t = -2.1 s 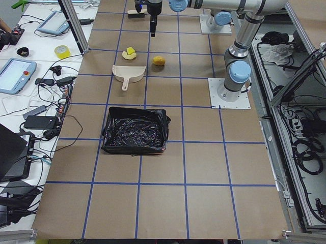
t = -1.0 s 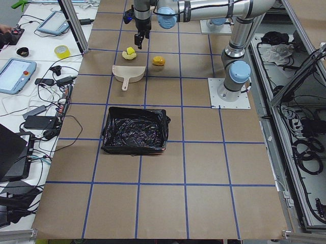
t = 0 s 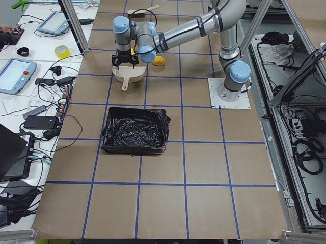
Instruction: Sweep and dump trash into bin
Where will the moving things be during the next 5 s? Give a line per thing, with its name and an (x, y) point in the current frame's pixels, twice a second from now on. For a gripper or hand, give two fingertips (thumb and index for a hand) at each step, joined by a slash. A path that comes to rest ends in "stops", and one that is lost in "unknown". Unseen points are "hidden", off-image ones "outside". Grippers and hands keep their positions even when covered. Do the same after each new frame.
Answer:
hand brush with black bristles: (140, 12) (140, 12) (140, 12) (140, 12) (140, 13) (141, 13) (138, 10) (136, 10) (135, 22) (135, 29) (135, 34)
robot's left gripper: (119, 70)/(133, 69) (117, 78)/(131, 77) (121, 81)/(133, 80) (123, 83)/(136, 82) (123, 84)/(135, 83) (127, 85)/(131, 84) stops
robot's right gripper: outside (152, 7)/(148, 1) (152, 10)/(149, 5) (153, 11)/(150, 6) (155, 13)/(152, 9) (154, 13)/(153, 12) (152, 9)/(151, 8) (150, 12)/(149, 11) (151, 25)/(151, 23) (152, 32)/(151, 30) (148, 37)/(148, 35)

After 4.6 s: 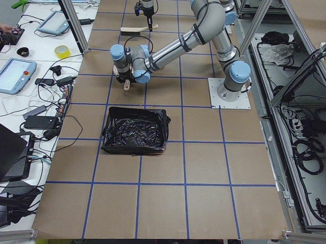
hand brush with black bristles: (135, 30) (134, 35) (133, 40) (132, 44) (132, 43) (132, 43) (132, 42) hidden hidden hidden hidden
robot's right gripper: (151, 34)/(151, 32) (148, 38)/(148, 36) (148, 43)/(147, 41) (147, 43)/(146, 41) (146, 40)/(146, 38) (147, 41)/(147, 39) (148, 44)/(148, 42) (150, 52)/(150, 50) (152, 62)/(152, 59) (153, 66)/(153, 64) (154, 62)/(154, 59)

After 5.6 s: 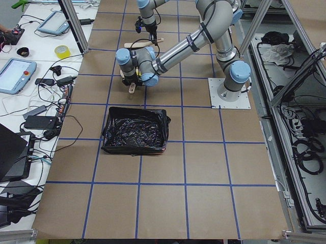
beige dustpan: (136, 76) (145, 75) (150, 74) (151, 74) (152, 74) (152, 74) (151, 74) (150, 74) (149, 71) (148, 74) (148, 92)
hand brush with black bristles: (141, 45) (150, 43) hidden hidden hidden hidden hidden hidden (144, 28) (137, 13) (135, 10)
yellow sponge piece: (137, 72) (147, 71) (152, 70) (154, 69) (155, 68) (155, 68) (155, 69) (154, 70) (153, 69) (152, 73) (152, 90)
robot's left gripper: (135, 87)/(136, 87) (145, 86)/(146, 86) (151, 85)/(152, 85) (152, 85)/(153, 85) (152, 85)/(153, 85) (152, 85)/(153, 85) (151, 86)/(153, 86) (150, 85)/(151, 85) (150, 85)/(152, 85) (151, 83)/(152, 82) (156, 100)/(158, 100)
robot's right gripper: (157, 47)/(157, 44) (166, 43)/(166, 40) (174, 50)/(174, 47) (177, 55)/(178, 53) (176, 61)/(177, 59) (174, 65)/(175, 63) (173, 62)/(174, 60) (168, 49)/(169, 47) (159, 27)/(159, 25) (149, 9)/(149, 7) (147, 3)/(147, 1)

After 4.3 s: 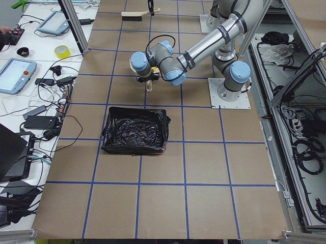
beige dustpan: (148, 68) (148, 86) (148, 104) (148, 116) (147, 124) (146, 131) (142, 127) (135, 119) (131, 101) (127, 84) (124, 74)
hand brush with black bristles: (137, 15) (136, 11) (134, 7) (135, 6) (137, 9) (139, 11) (140, 12) stops
yellow sponge piece: (152, 67) (152, 84) (152, 101) (150, 113) (149, 120) (147, 126) hidden hidden hidden (134, 121) (134, 121)
pale crescent-shaped food piece: hidden hidden hidden hidden hidden (139, 129) (132, 130) (122, 130) stops
robot's left gripper: (150, 81)/(151, 81) (154, 93)/(155, 92) (162, 115)/(164, 114) (164, 133)/(166, 132) (162, 143)/(164, 142) (157, 144)/(159, 144) (139, 130)/(142, 129) (135, 125)/(137, 125) (133, 114)/(135, 113) (124, 92)/(126, 92) (122, 85)/(123, 85)
robot's right gripper: (152, 15)/(152, 13) (147, 3)/(148, 1) (147, 6)/(147, 4) (149, 10)/(149, 8) (152, 12)/(152, 10) (151, 12)/(151, 9) (150, 12)/(151, 7) (145, 3)/outside outside outside outside

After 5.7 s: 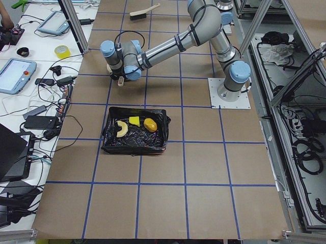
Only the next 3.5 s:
human hand: (13, 27)/(10, 30) (14, 28)/(10, 30) (14, 28)/(11, 31) (15, 28)/(12, 31) (14, 28)/(11, 31) (15, 28)/(12, 30) (16, 27)/(13, 29) (20, 23)/(17, 25)
robot's left gripper: (124, 81)/(125, 81) (124, 83)/(125, 82) (122, 83)/(127, 82) (120, 76)/(129, 75) (124, 55)/(132, 52) (132, 46)/(139, 37) (144, 37)/(148, 27) (150, 36)/(152, 26)

